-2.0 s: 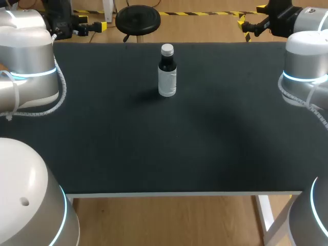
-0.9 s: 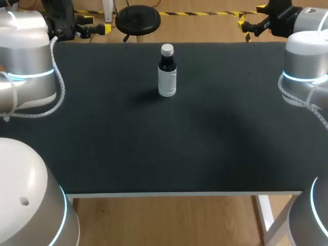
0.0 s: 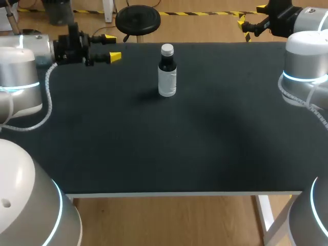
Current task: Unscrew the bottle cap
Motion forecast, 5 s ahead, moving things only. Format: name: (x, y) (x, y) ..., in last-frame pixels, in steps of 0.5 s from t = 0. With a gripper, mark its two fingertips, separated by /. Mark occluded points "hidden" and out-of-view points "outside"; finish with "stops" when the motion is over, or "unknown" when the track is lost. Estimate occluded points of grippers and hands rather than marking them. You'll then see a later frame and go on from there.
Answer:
left gripper: (121, 55)/(116, 39) (134, 63)/(132, 45) (144, 63)/(144, 45) (152, 66)/(153, 48) (158, 66)/(161, 48) (163, 66)/(165, 48) (166, 66)/(168, 48) (168, 66)/(170, 48) (170, 65)/(171, 47) (169, 61)/(170, 48) (169, 58)/(169, 48)

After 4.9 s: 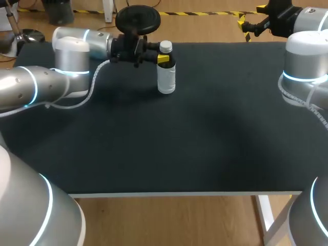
right gripper: (237, 24)/(256, 9) (237, 24)/(256, 9) (237, 24)/(256, 9) (237, 24)/(256, 9) (234, 23)/(252, 8) (232, 23)/(249, 8) (227, 24)/(243, 9) (211, 33)/(224, 18) (196, 42)/(205, 26) (191, 44)/(199, 28) (189, 43)/(197, 27)

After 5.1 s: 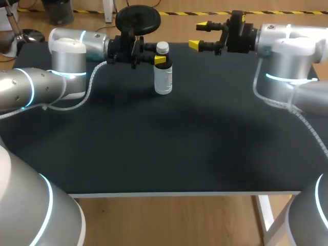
right gripper: (189, 43)/(196, 27) (177, 45)/(189, 28) (166, 48)/(179, 32) (156, 48)/(174, 34) (152, 49)/(170, 36) (150, 49)/(169, 37) (149, 48)/(167, 37) (153, 46)/(163, 39) (153, 46)/(162, 39) (153, 46)/(161, 40) (154, 48)/(159, 40)

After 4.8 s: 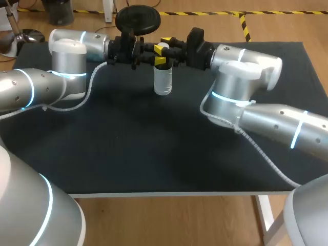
white bottle cap: (163, 48) (162, 48) (161, 48) (161, 48) (162, 45) (162, 41) (176, 40) (193, 40) (199, 43) (200, 47) (201, 51)
right gripper: (154, 47)/(161, 40) (154, 48)/(157, 41) (155, 50)/(155, 41) (157, 50)/(154, 42) (159, 47)/(154, 40) (160, 43)/(154, 35) (174, 43)/(168, 35) (190, 43)/(185, 35) (196, 47)/(191, 39) (196, 51)/(191, 43) (197, 54)/(192, 47)

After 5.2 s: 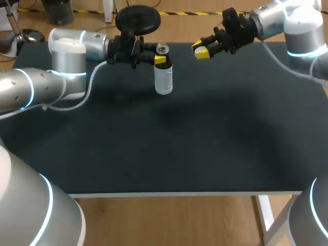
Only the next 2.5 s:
white bottle cap: (201, 52) (202, 57) (204, 59) (207, 69) (213, 82) (220, 94)
right gripper: (196, 56)/(192, 48) (195, 60)/(195, 52) (195, 60)/(199, 53) (196, 69)/(202, 63) (201, 80)/(209, 74) (207, 91)/(215, 84)

